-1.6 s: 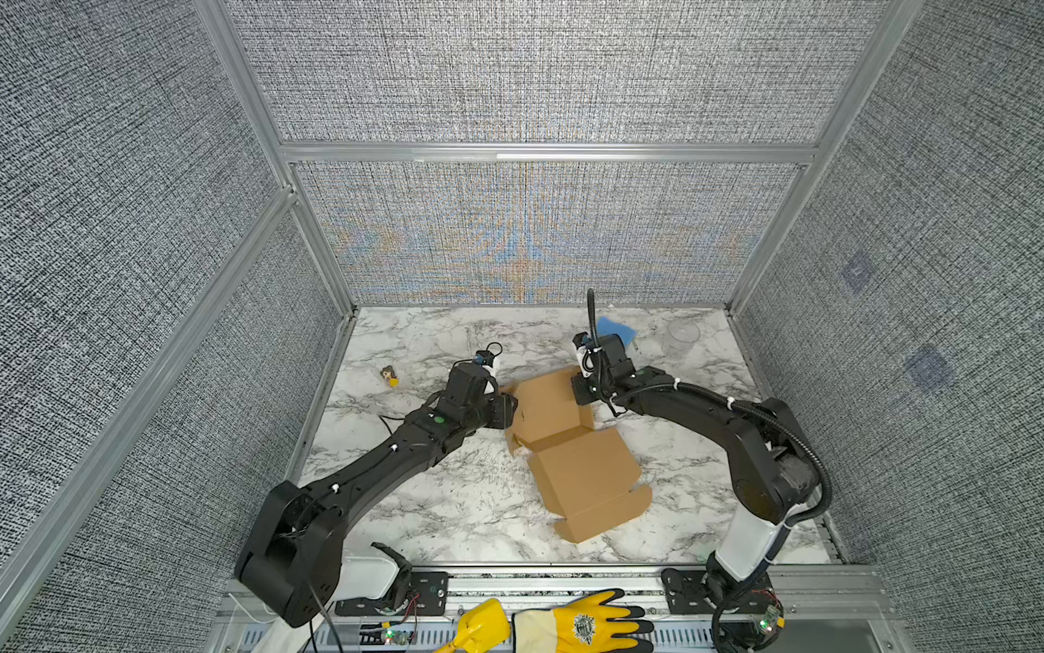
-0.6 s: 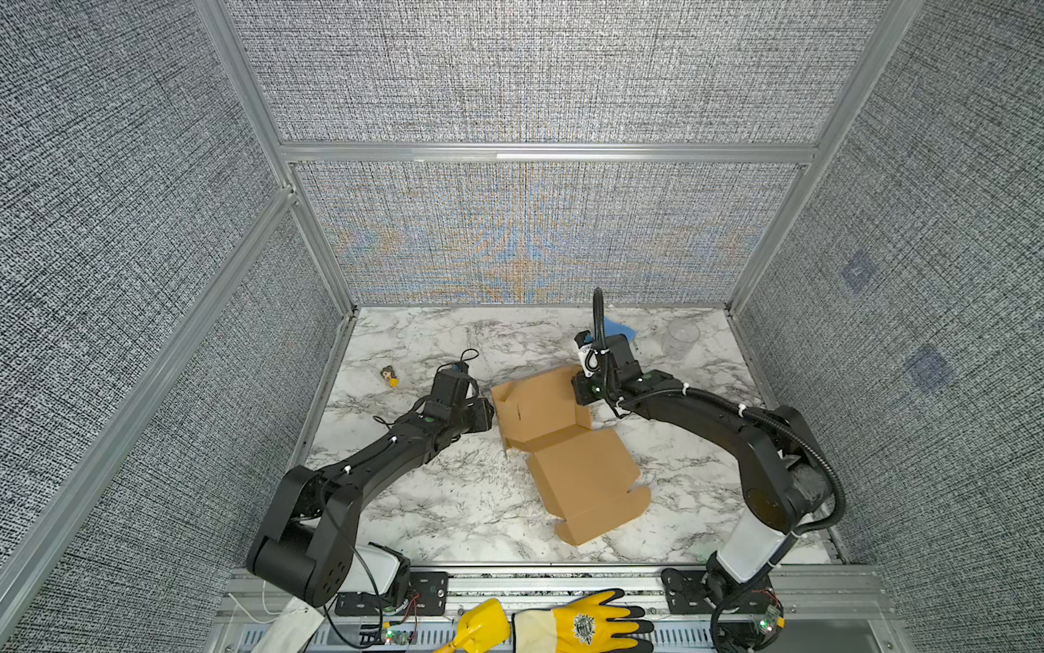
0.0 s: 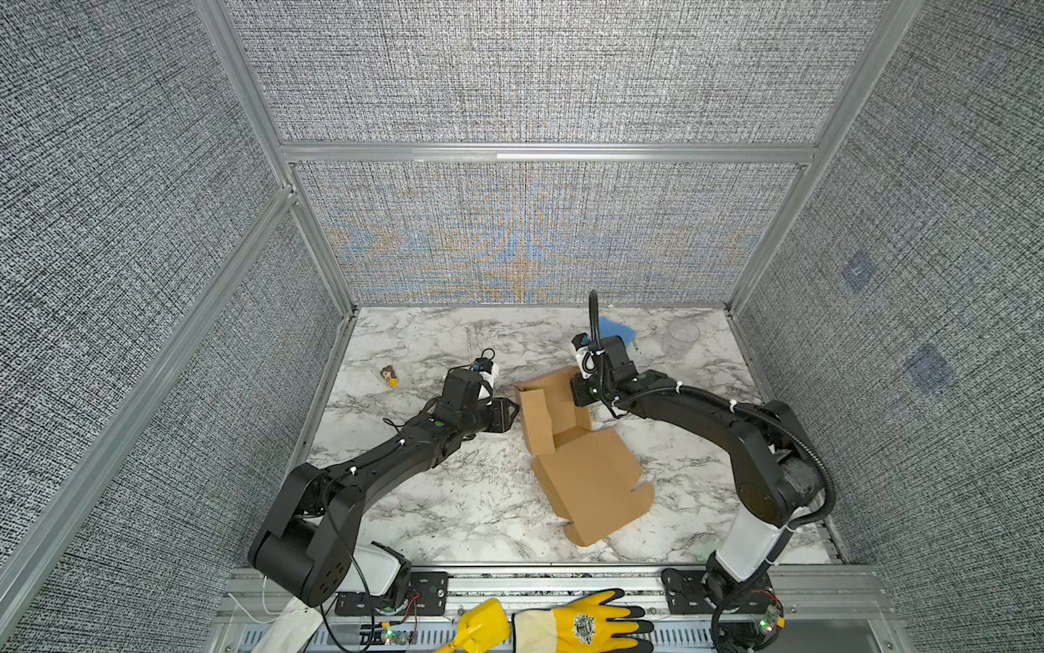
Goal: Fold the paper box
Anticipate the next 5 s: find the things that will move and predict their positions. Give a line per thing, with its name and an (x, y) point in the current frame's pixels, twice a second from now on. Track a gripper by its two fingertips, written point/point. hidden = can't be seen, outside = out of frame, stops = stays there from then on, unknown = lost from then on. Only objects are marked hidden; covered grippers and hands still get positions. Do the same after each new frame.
brown cardboard box: (581, 455) (582, 455) (584, 455) (586, 455) (577, 457) (574, 457) (569, 457) (568, 457) (563, 464) (557, 472) (558, 475)
robot's right gripper: (572, 385)/(573, 384) (572, 386)/(572, 386) (571, 386)/(572, 386) (572, 386)/(572, 385) (569, 386)/(570, 386) (567, 385)/(568, 385) (567, 382)/(567, 382) (568, 381)/(569, 381) (564, 387)/(573, 384) (565, 405)/(576, 400) (568, 413)/(579, 408)

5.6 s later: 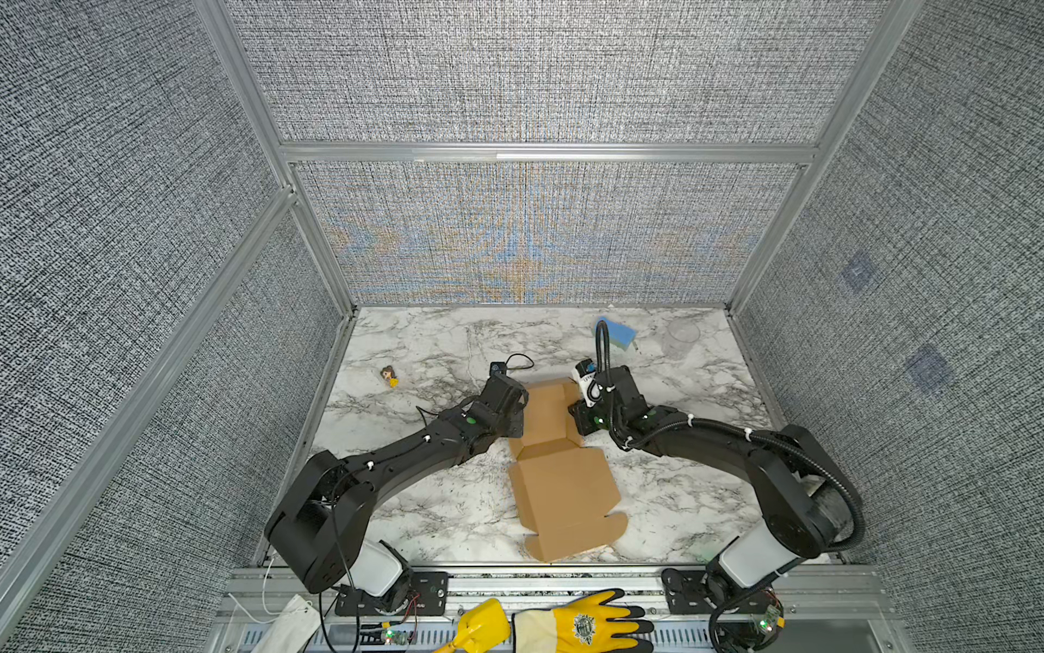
brown cardboard box: (563, 470) (567, 463) (573, 455) (576, 452) (571, 460) (565, 472) stops
robot's left gripper: (508, 413)/(510, 413) (510, 411)/(511, 411) (510, 412)/(512, 412) (511, 413)/(513, 413) (509, 415)/(511, 415) (514, 415)/(515, 415) (514, 419)/(516, 419) (513, 413)/(527, 413) (505, 422)/(525, 422) stops

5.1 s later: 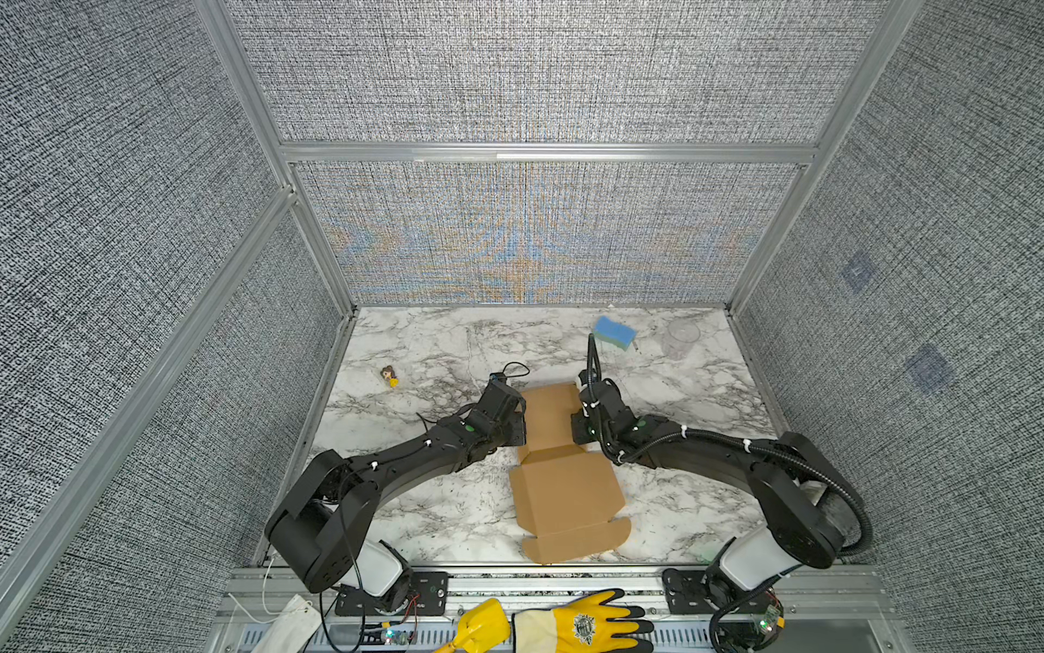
brown cardboard box: (564, 477) (553, 475) (544, 476) (534, 477) (528, 476) (534, 470) (540, 467) (537, 454) (540, 443) (553, 446) (554, 444)
robot's left gripper: (514, 426)/(520, 425) (507, 422)/(508, 422) (500, 421)/(502, 421) (489, 425)/(491, 425) (483, 426)/(487, 427) (472, 425)/(490, 429) (477, 406)/(505, 407) (468, 396)/(494, 396) (472, 397)/(497, 398) (478, 408)/(500, 409) (479, 428)/(499, 429)
robot's right gripper: (577, 417)/(577, 417) (572, 417)/(573, 417) (567, 420)/(568, 420) (560, 424)/(561, 424) (555, 424)/(555, 424) (551, 419)/(551, 419) (549, 417)/(549, 417) (545, 416)/(545, 416) stops

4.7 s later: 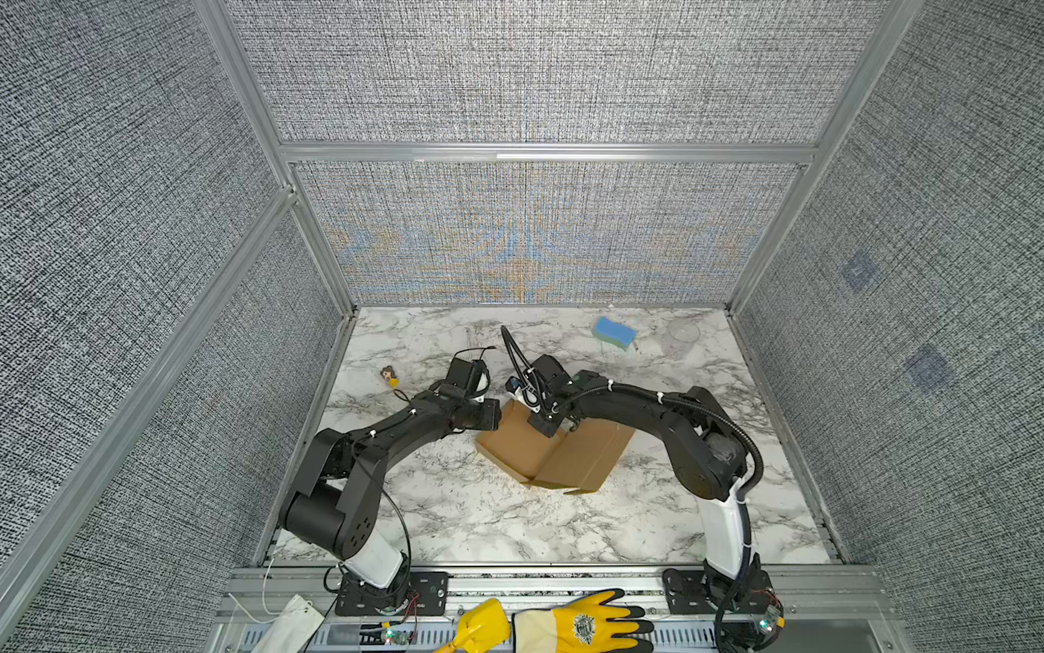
brown cardboard box: (555, 446) (553, 443) (554, 438) (557, 436) (566, 435) (576, 432) (576, 434) (574, 436) (581, 437) stops
robot's left gripper: (479, 415)/(500, 416) (481, 431)/(501, 432) (485, 431)/(503, 431) (486, 434)/(503, 435) (487, 434)/(504, 435) (501, 447)/(518, 449) (509, 453)/(527, 456) (509, 451)/(528, 454) stops
robot's right gripper: (541, 418)/(541, 418) (537, 416)/(537, 415) (539, 409)/(539, 408) (529, 411)/(540, 393) (538, 372)/(557, 357) (623, 380)/(652, 379) (638, 406)/(665, 410) (634, 401)/(658, 406) (632, 400)/(653, 405) (636, 406)/(656, 411) (643, 422)/(664, 428)

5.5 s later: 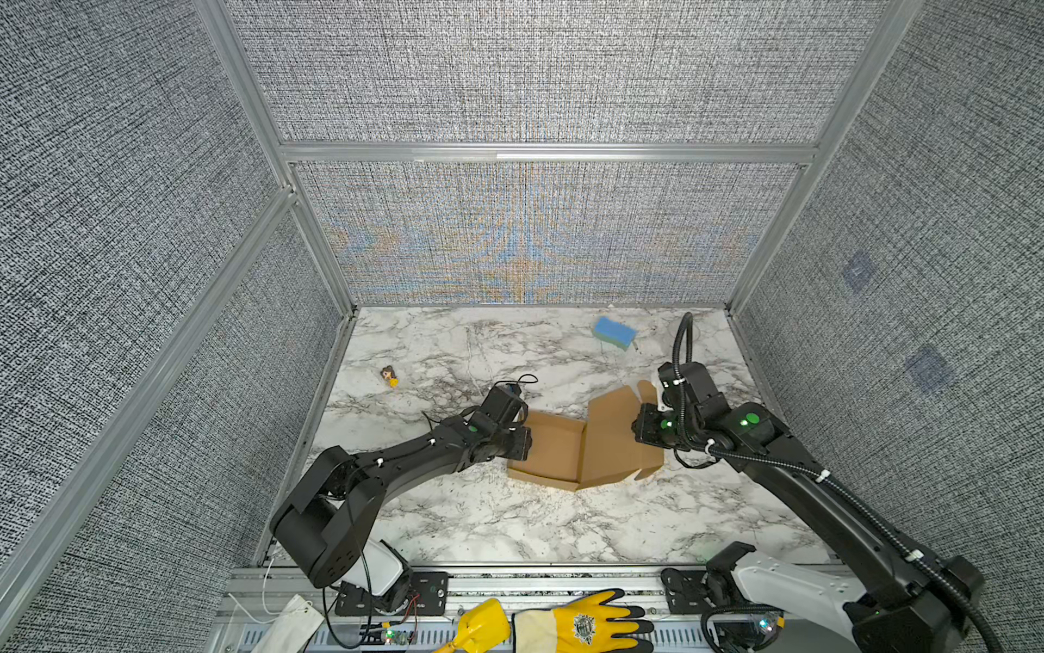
small brown and yellow figurine: (390, 377) (390, 377) (390, 377) (390, 377) (390, 377) (387, 374) hidden hidden hidden hidden (554, 456)
robot's left gripper: (510, 439)/(530, 443) (495, 399)/(519, 402) (395, 357)/(422, 349) (369, 370)/(394, 361) (376, 375)/(395, 368) (381, 370)/(392, 366) (482, 377)/(494, 378) (541, 436)/(553, 441) (544, 447)/(560, 455) (539, 410)/(557, 427) (537, 396)/(545, 416)
robot's right gripper: (634, 426)/(637, 427) (657, 395)/(658, 395) (681, 400)/(682, 400) (669, 400)/(671, 401) (662, 397)/(663, 397) (662, 395)/(663, 395) (668, 385)/(670, 385) (671, 384)/(672, 384) (677, 390)/(679, 391) (678, 380)/(680, 381) (676, 372)/(678, 373)

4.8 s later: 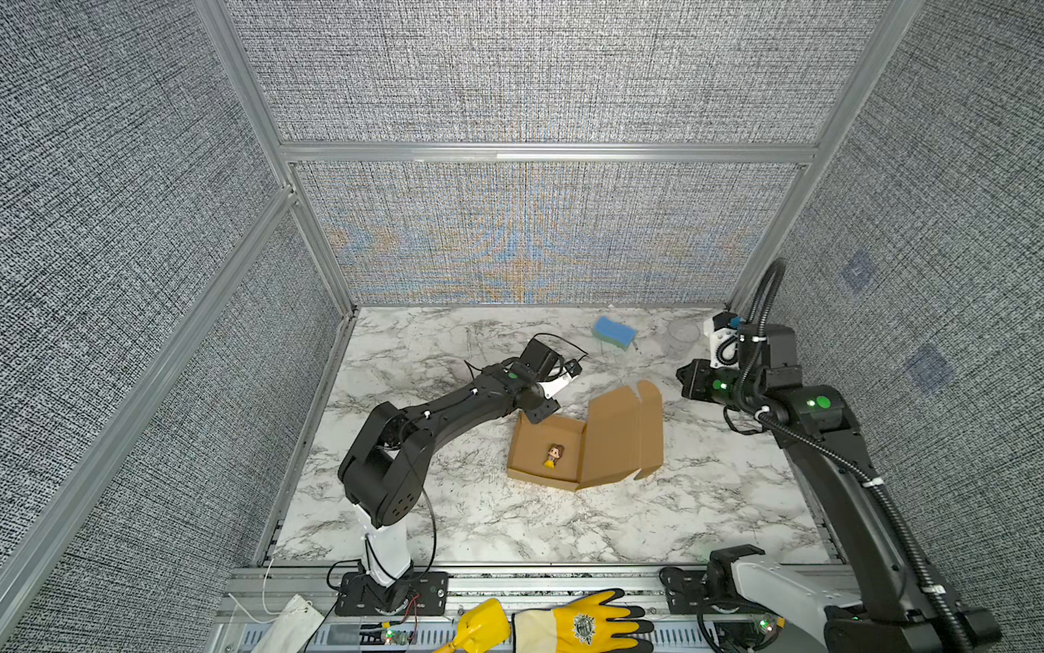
brown cardboard box: (587, 439) (587, 439) (587, 439) (587, 425) (573, 397) (553, 385) (548, 382) stops
small brown and yellow figurine: (553, 455) (557, 457) (559, 459) (561, 450) (554, 432) (540, 425) (540, 421) (547, 418) stops
robot's left gripper: (538, 389)/(550, 408) (541, 397)/(547, 416) (539, 407)/(543, 424) (533, 413)/(535, 421) (508, 413)/(511, 417) (495, 424)/(501, 426) (496, 426)/(509, 427) (510, 434)/(527, 435) (500, 430)/(522, 431) (450, 397)/(473, 392) (475, 369)/(495, 367)
robot's right gripper: (678, 373)/(680, 373) (674, 373)/(676, 374) (672, 374)/(674, 375) (670, 374)/(672, 374) (668, 373)/(670, 373) (640, 374)/(642, 374) (622, 373)/(623, 373) (619, 377)/(621, 377) (601, 371)/(612, 371) (596, 361)/(607, 360) (591, 356)/(600, 355)

